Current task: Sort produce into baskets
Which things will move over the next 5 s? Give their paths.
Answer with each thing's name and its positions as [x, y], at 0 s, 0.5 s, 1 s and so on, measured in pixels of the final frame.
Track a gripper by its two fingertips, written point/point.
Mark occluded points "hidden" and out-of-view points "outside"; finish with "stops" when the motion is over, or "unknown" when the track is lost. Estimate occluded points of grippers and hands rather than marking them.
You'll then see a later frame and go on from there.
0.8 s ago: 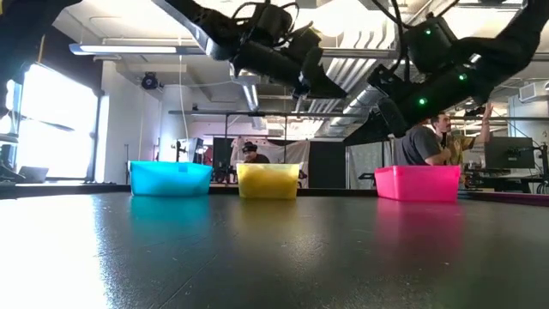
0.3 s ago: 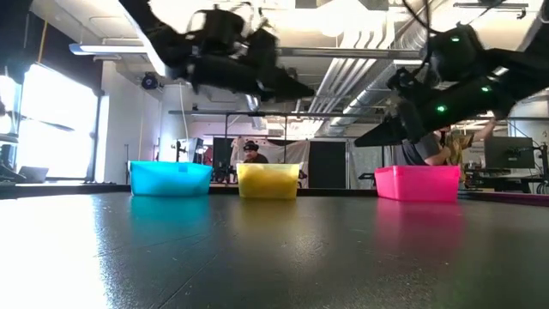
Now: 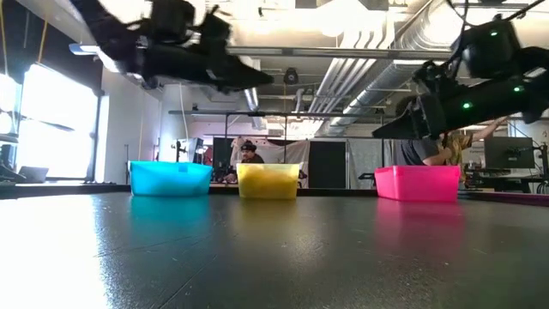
left gripper: [274, 81]/[272, 79] [230, 91]/[228, 88] [193, 92]/[192, 89] [174, 90]/[173, 87] [154, 92]/[153, 89] [151, 101]/[150, 98] stops
right gripper: [373, 135]/[373, 132] [388, 121]/[388, 118] [401, 113]/[401, 111] [412, 108]/[412, 105] [416, 97]/[416, 95] stops

